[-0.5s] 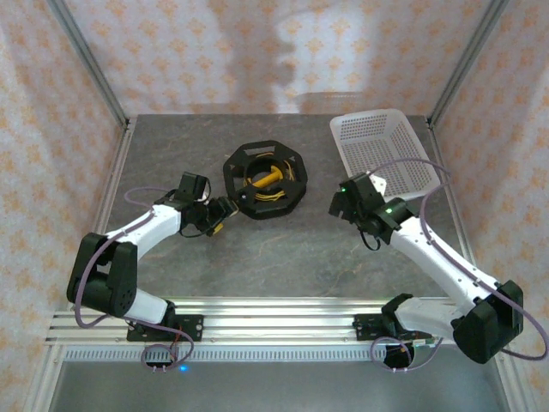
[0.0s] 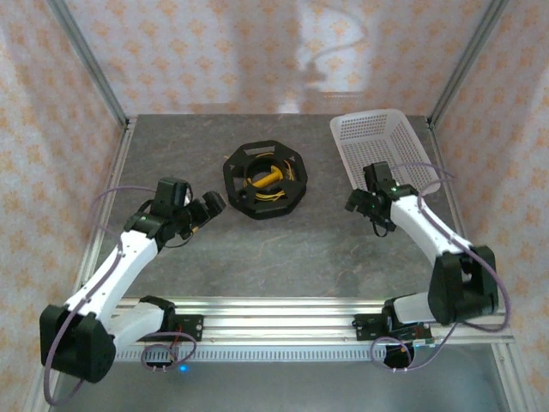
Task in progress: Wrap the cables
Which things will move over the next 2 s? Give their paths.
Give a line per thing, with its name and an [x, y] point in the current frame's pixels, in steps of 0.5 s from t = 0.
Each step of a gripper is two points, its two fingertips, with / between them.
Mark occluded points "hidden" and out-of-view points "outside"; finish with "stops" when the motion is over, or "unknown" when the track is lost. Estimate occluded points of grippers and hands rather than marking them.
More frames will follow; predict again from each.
white perforated plastic basket: [384, 154] [381, 145] [377, 136] stops
robot's left gripper: [198, 223]/[221, 205] [189, 223]/[214, 206] [160, 204]/[190, 190] [138, 216]/[172, 204] [150, 203]/[180, 197]
robot's right gripper: [355, 206]/[383, 219] [328, 164]/[351, 176] [339, 185]/[367, 193] [388, 208]/[418, 221] [392, 204]/[420, 218]

